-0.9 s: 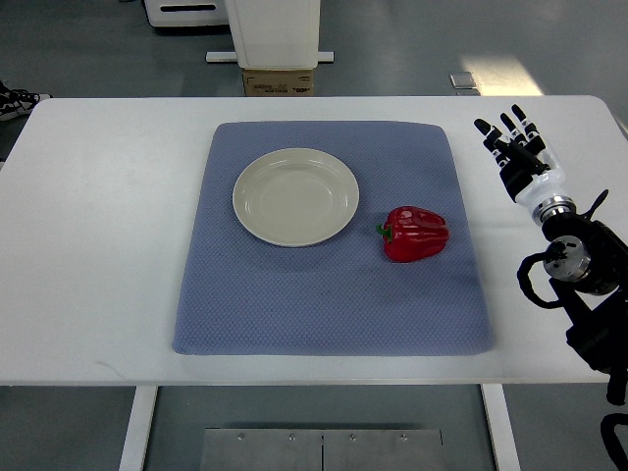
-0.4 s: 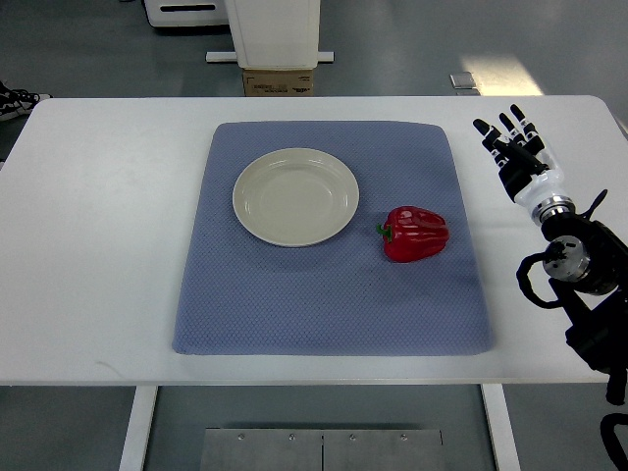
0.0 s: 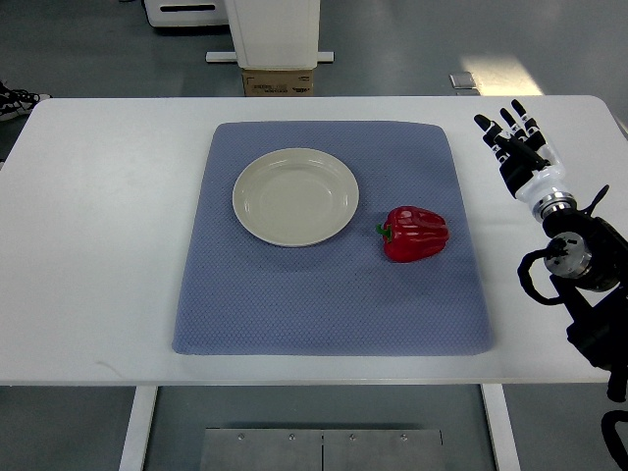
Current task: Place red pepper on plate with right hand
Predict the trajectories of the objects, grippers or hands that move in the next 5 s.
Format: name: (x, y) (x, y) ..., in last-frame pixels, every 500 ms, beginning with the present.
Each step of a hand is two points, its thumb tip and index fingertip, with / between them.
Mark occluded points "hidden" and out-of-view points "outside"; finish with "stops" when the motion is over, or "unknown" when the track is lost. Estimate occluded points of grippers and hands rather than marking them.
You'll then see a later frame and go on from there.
red bell pepper: (414, 234) (414, 234) (414, 234) (414, 234) (414, 234) (414, 234) (414, 234) (413, 235) (410, 230) (390, 209) (348, 189)
right robot hand: (477, 117)/(513, 101) (480, 116)/(516, 99) (484, 111)/(522, 94) (460, 140)/(491, 92) (436, 169)/(459, 90) (420, 222)/(417, 137) (409, 258)/(391, 174) (410, 257)/(391, 194) (407, 250)/(389, 200) (384, 227)/(367, 179) (339, 208)/(324, 160)

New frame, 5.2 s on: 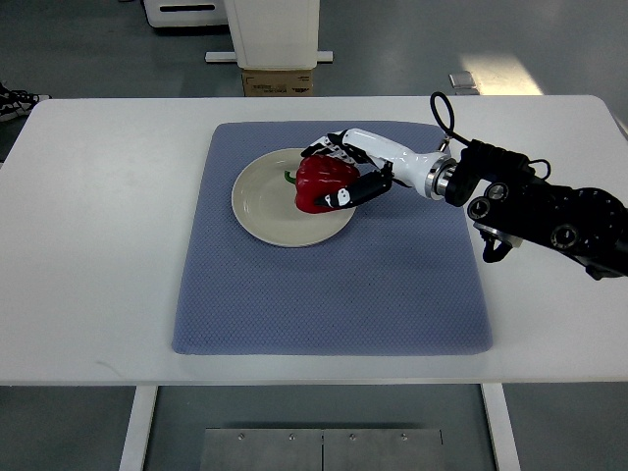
red bell pepper: (326, 184) (286, 188) (291, 181) (306, 187) (308, 195) stops
right robot hand: (316, 202)/(302, 154) (276, 205)/(264, 158) (279, 196)/(273, 151) (293, 200)/(290, 158) (294, 211)/(293, 158) (294, 220)/(295, 140) (334, 181)/(348, 114) (373, 143)/(401, 87) (412, 119)/(447, 77) (448, 117)/(484, 95) (470, 115)/(511, 97)

